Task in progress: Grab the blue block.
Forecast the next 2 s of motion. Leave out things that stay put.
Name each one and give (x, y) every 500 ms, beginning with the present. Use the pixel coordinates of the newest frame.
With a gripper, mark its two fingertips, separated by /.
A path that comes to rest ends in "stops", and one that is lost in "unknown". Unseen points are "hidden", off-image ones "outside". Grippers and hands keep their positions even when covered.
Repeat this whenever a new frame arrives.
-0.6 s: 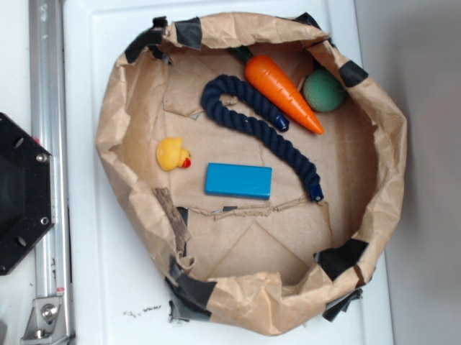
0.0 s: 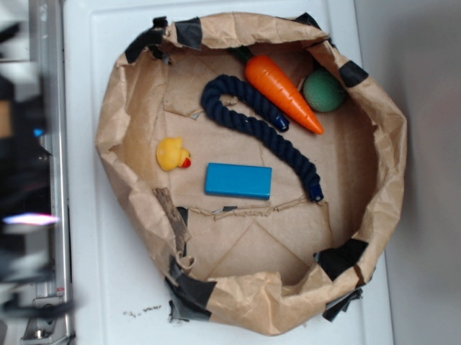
black robot gripper: outside outside (261, 131)/(268, 185) (220, 147)/(221, 197) (236, 149)/(236, 199)

